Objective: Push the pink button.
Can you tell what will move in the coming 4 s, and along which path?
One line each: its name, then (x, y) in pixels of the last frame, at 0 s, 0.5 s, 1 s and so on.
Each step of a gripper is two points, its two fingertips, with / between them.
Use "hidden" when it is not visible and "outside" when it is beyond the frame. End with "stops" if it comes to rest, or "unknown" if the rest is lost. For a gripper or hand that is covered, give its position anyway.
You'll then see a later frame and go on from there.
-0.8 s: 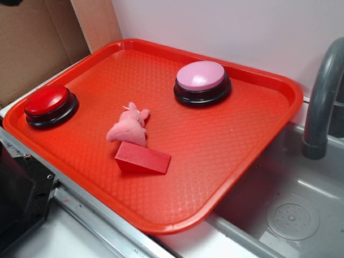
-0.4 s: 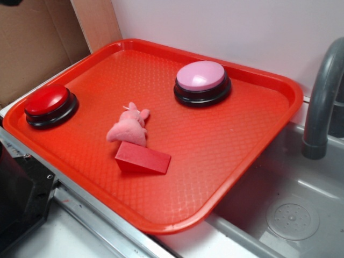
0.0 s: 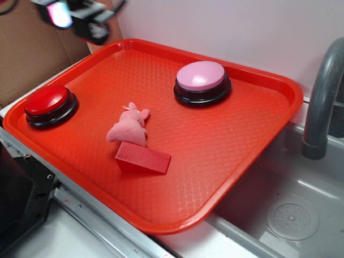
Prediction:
robot's right gripper: (75, 36)/(104, 48) (156, 60)/(188, 74) (171, 61)/(200, 77) (180, 77)/(208, 91) (175, 68)/(203, 85) (145, 48)/(175, 62) (121, 44)/(149, 59) (104, 40)/(135, 56) (94, 34)/(125, 52)

